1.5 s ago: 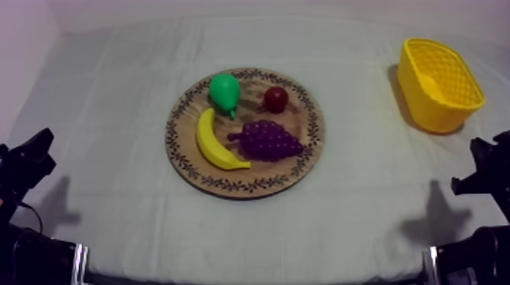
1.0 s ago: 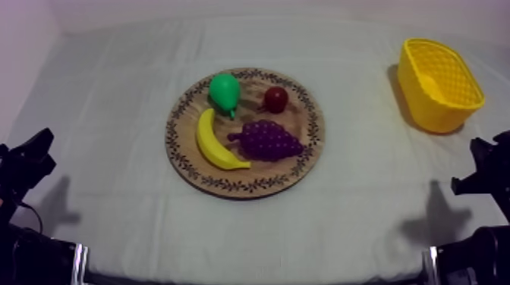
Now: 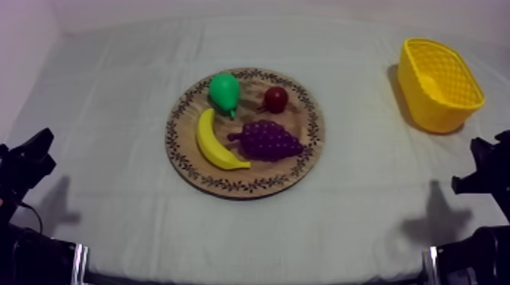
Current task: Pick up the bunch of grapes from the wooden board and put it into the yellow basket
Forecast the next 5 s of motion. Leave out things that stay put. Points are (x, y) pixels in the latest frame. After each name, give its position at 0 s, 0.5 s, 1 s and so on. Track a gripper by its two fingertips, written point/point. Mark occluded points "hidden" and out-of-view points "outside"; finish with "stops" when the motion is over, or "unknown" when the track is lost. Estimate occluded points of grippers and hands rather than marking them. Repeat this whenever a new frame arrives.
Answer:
purple bunch of grapes: (267, 140) (267, 140) (267, 140) (267, 140) (267, 140) (267, 140) (267, 140) (267, 140) (267, 140) (267, 140) (274, 126)
robot's right gripper: (479, 145)/(479, 145) (484, 124)/(485, 124) (469, 57)/(469, 57) (408, 18)/(409, 18) (350, 21)/(351, 20) (302, 40)/(302, 40) (272, 62)/(272, 62) (259, 92)/(280, 42) (267, 112)/(282, 62) (269, 144)/(279, 97) (261, 154)/(271, 112)

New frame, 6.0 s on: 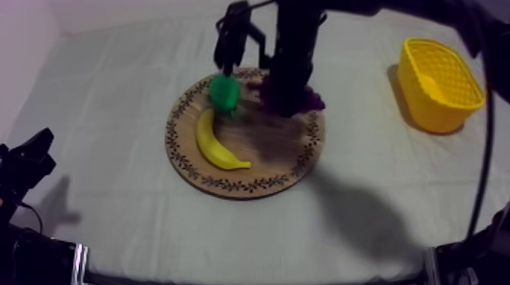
purple bunch of grapes: (287, 96) (358, 53) (428, 10) (463, 14) (456, 52) (443, 76) (434, 83) stops
robot's right gripper: (280, 108)/(290, 80) (332, 17)/outside outside (456, 3)/(482, 6) (443, 48)/(468, 48) (424, 65)/(455, 63) (445, 48)/(477, 49) (472, 56)/(497, 56) (484, 93)/(505, 91) (478, 137)/(490, 135) (485, 143)/(485, 143)

